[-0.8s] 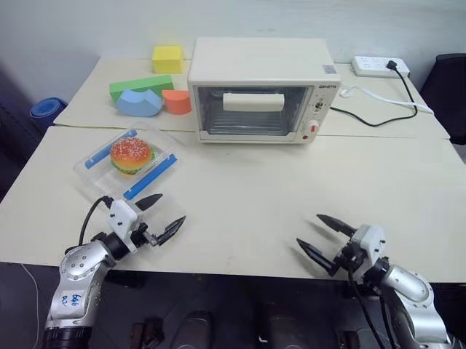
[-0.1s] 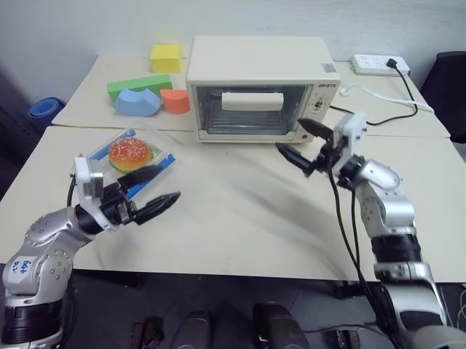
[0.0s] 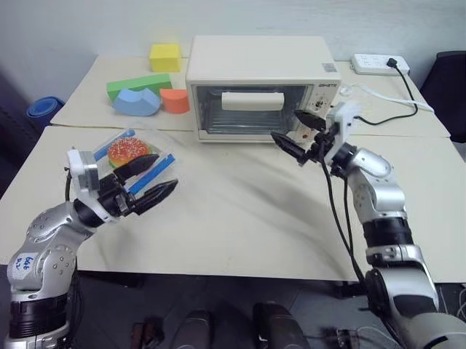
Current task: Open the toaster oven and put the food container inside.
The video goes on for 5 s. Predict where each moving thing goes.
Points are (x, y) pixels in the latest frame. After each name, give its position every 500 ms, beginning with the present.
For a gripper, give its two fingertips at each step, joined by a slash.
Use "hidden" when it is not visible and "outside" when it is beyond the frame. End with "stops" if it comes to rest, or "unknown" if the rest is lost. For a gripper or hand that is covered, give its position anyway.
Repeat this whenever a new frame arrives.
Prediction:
glass toaster oven door with white handle: (251, 112) (243, 114) (243, 131) (244, 149) (244, 162) stops
clear food container with blue clips: (126, 164) (119, 166) (119, 166) (120, 165) (120, 165) (118, 166) (120, 165) (123, 165) (144, 161) (199, 154) (249, 153)
toy hamburger: (130, 155) (122, 157) hidden hidden (124, 157) (121, 158) (124, 157) (126, 156) (146, 153) (201, 148) (252, 149)
left gripper: (159, 156)/(178, 181) (151, 151)/(173, 172) (170, 126)/(179, 136) (193, 130)/(195, 133) (207, 163)/(212, 168) (178, 171)/(191, 181) (145, 175)/(154, 182) (112, 178)/(116, 182) (119, 174)/(121, 177) (167, 155)/(168, 159) (210, 145)/(210, 148)
right gripper: (293, 111)/(271, 132) (269, 105)/(251, 131) (267, 133)/(251, 161) (278, 163)/(264, 192) (307, 181)/(291, 211) (312, 178)/(297, 212) (302, 179)/(287, 216) (292, 179)/(278, 219) (290, 182)/(275, 221) (298, 184)/(281, 221) (307, 188)/(287, 222)

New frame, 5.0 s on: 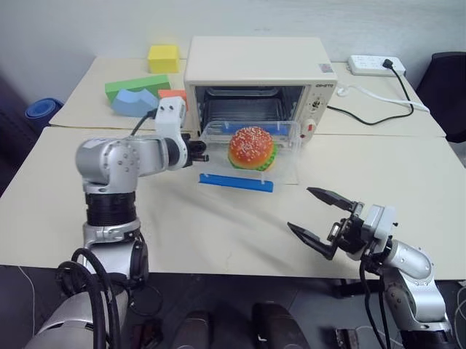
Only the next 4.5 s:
glass toaster oven door with white handle: (245, 165) (243, 165) (250, 165) (250, 165) (247, 164) (246, 164) (244, 164) (242, 146) (244, 121) (242, 111)
clear food container with blue clips: (249, 153) (243, 153) (249, 153) (252, 136) (247, 115) (245, 113) (244, 111) stops
toy hamburger: (252, 149) (249, 150) (257, 150) (258, 134) (251, 113) (250, 110) (248, 107) (247, 105) stops
left gripper: (210, 145)/(210, 148) (181, 136)/(194, 144) (187, 161)/(197, 168) (206, 156)/(209, 160) (205, 134)/(208, 140) (192, 152)/(196, 168) (179, 169)/(185, 197) (167, 157)/(178, 183) (152, 146)/(171, 168) (146, 156)/(165, 180)
right gripper: (307, 188)/(287, 222) (304, 194)/(289, 222) (287, 198)/(282, 208) (274, 168)/(273, 171) (268, 142)/(267, 145) (278, 159)/(277, 162) (287, 175)/(287, 178) (288, 154)/(287, 157) (291, 129)/(287, 134) (300, 137)/(293, 151)

